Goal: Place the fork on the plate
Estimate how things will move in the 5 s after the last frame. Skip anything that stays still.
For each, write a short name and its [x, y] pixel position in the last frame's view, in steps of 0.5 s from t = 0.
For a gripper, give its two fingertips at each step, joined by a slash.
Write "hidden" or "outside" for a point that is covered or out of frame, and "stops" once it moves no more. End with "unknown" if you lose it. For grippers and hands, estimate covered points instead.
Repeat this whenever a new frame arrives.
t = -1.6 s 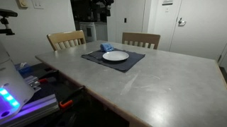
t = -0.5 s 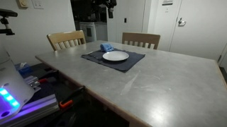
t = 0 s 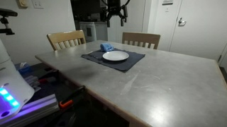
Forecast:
gripper: [122, 27]/[110, 28] [122, 32]/[110, 31] [119, 31]/[107, 32] [114, 30]/[102, 31] [113, 30]/[100, 32] [108, 30]/[98, 33] [106, 36]/[98, 39] [106, 37]/[97, 40] [102, 39]/[94, 42] [100, 40]/[93, 43] [99, 41]/[93, 45]

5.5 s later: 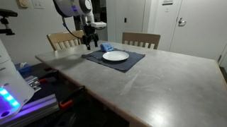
metal fork: [94, 57] [94, 57] [94, 57] [94, 57] [95, 56] [95, 57] [95, 57] [95, 57] [95, 57] [96, 55] [99, 52]
gripper: [96, 46]/[90, 49] [97, 50]/[90, 53] [98, 53]/[91, 57] [99, 56]/[93, 59] [98, 57]/[96, 58] [97, 57]/[97, 57] [98, 56]/[93, 58] [98, 55]/[92, 58] [97, 57]/[94, 58] [97, 56]/[96, 56] [100, 53]/[99, 53]

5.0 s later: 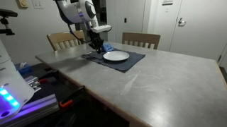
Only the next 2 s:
metal fork: [99, 52] [106, 53] [113, 54] stops
gripper: [100, 53]/[99, 53] [109, 52]/[109, 52] [114, 54]/[114, 54] stops

